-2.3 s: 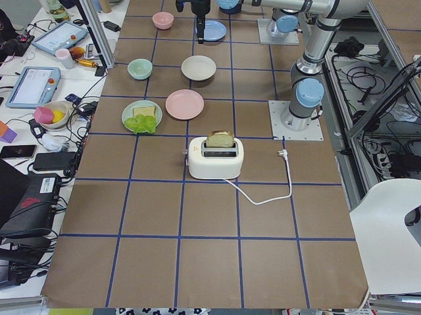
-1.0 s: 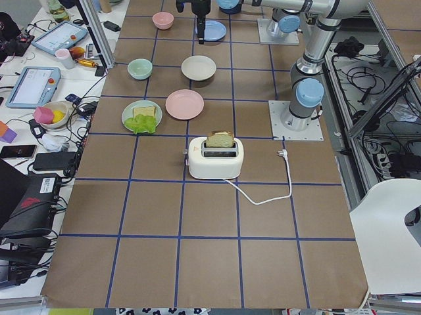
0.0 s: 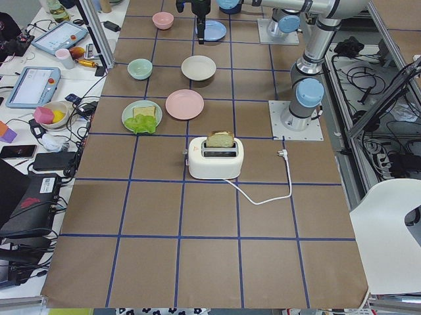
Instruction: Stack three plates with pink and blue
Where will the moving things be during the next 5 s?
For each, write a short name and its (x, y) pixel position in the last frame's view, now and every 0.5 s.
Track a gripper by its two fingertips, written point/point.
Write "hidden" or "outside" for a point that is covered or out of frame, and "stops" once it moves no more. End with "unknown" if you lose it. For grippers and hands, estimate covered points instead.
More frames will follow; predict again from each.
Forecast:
blue plate: (211, 30) (211, 30) (211, 30) (211, 30) (211, 30) (211, 30) (211, 30) (210, 29) (206, 24) (203, 20) (201, 17)
robot's left gripper: (201, 45)/(202, 32) (201, 45)/(202, 32) (201, 45)/(202, 32) (202, 46)/(202, 33) (202, 46)/(202, 34) (202, 46)/(202, 33) (202, 48)/(202, 35) (192, 68)/(192, 56) (183, 86)/(184, 75) (185, 92)/(185, 84) (187, 93)/(187, 90)
robot's right gripper: outside outside outside (203, 12)/(205, 5) (209, 22)/(210, 15) (210, 25)/(211, 19) (211, 25)/(211, 22) (211, 24)/(211, 23) (208, 19)/(208, 19) (203, 10)/(203, 10) (202, 9)/(202, 9)

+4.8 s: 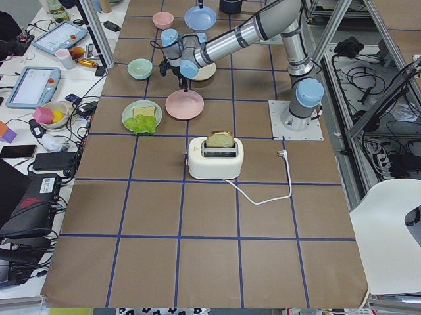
pink plate: (184, 104) (184, 95) (185, 86) (194, 72) (200, 64) (199, 65) stops
blue plate: (201, 18) (200, 16) (200, 15) (200, 14) (199, 15) (197, 17) (196, 20) (197, 32) (199, 44) (200, 57) (199, 61)
robot's left gripper: (187, 92)/(187, 89) (186, 91)/(186, 91) (186, 75)/(186, 74) (193, 55)/(193, 55) (198, 51)/(198, 51) (198, 52)/(198, 51) (193, 52)/(191, 45) (188, 50)/(188, 40) (196, 43)/(196, 31) (198, 45)/(198, 33) (198, 46)/(198, 34)
robot's right gripper: (202, 9)/(202, 9) (202, 9)/(202, 9) (201, 6)/(201, 6) (200, 6)/(200, 6) (200, 6)/(200, 6) (199, 5)/(199, 5) (199, 8)/(199, 8) (202, 16)/(202, 16) (205, 34)/(205, 34) (205, 46)/(205, 46) (205, 51)/(205, 50)

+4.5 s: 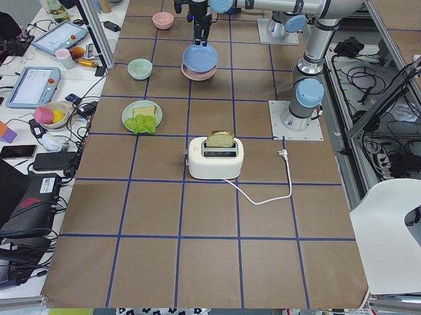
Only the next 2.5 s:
robot's right gripper: (205, 47)/(206, 47) (204, 51)/(205, 50) (193, 43)/(196, 37) (188, 12)/(190, 3) outside outside

